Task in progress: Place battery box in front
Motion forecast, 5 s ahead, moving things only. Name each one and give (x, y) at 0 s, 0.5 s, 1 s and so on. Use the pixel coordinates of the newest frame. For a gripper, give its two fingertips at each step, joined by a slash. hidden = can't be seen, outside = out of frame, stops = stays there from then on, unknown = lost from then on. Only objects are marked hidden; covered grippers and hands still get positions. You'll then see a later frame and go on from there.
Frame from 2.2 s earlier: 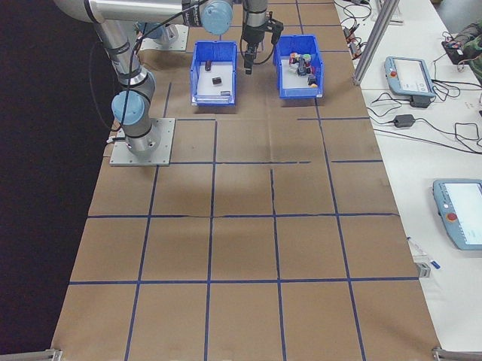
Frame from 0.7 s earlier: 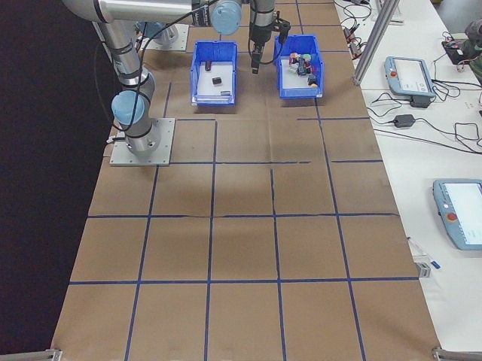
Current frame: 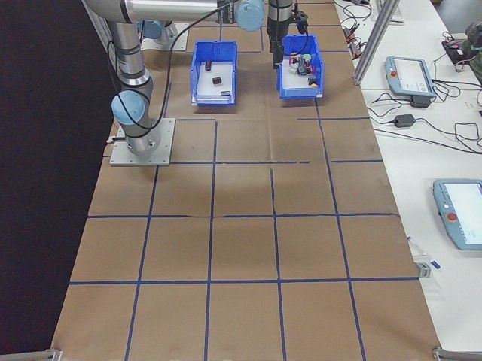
blue bin with dark batteries: (214, 73) (214, 73) (214, 73) (214, 73) (214, 73) (214, 72) (214, 72) (214, 71) (222, 60) (231, 50) (241, 41)
blue bin with colorful buttons: (298, 67) (298, 67) (298, 67) (298, 67) (298, 67) (298, 67) (298, 67) (298, 67) (309, 74) (320, 81) (328, 88)
right gripper: (276, 68)/(274, 58) (275, 57)/(281, 50) (273, 46)/(288, 43) (271, 37)/(293, 37) (266, 42)/(288, 42) (268, 47)/(286, 47) (273, 52)/(285, 52) (278, 56)/(284, 56) (288, 62)/(293, 62) (297, 67)/(302, 67) (304, 73)/(309, 73)
left gripper: outside outside outside (181, 50)/(202, 50) (182, 56)/(202, 56) (185, 58)/(201, 58) (189, 58)/(200, 58) (193, 58)/(198, 58) outside outside outside

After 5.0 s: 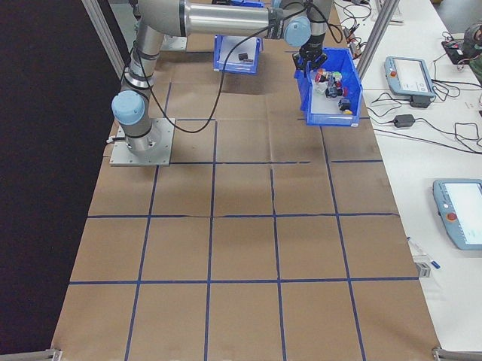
blue bin with dark batteries: (239, 41) (263, 44) (287, 46) (302, 53) (305, 63) (303, 72) stops
blue bin with colorful buttons: (329, 87) (314, 100) (299, 112) (284, 118) (276, 120) (273, 121) (263, 121) (253, 113) (245, 100) (238, 88) (235, 81)
right gripper: (306, 72)/(310, 72) (290, 84)/(294, 84) (274, 95)/(279, 95) (258, 101)/(263, 101) (249, 103)/(253, 103) (245, 104)/(249, 104) (236, 104)/(241, 104) (227, 96)/(232, 96) (220, 84)/(225, 84) (213, 72)/(218, 72) (211, 67)/(215, 67)
left gripper: outside outside outside (282, 43)/(286, 43) (281, 48)/(286, 48) (278, 54)/(288, 54) (270, 43)/(290, 43) outside outside outside outside

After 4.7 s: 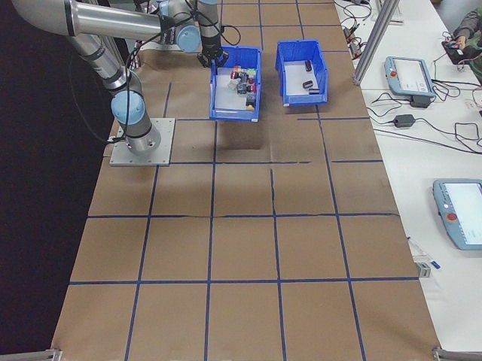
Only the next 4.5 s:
right gripper: (211, 68)/(215, 68) (210, 66)/(215, 66) (210, 66)/(214, 66) (212, 66)/(218, 67) (219, 64)/(231, 67) (226, 62)/(243, 66) (236, 62)/(251, 69) (248, 64)/(254, 73) (258, 65)/(259, 74) (260, 65)/(260, 74)

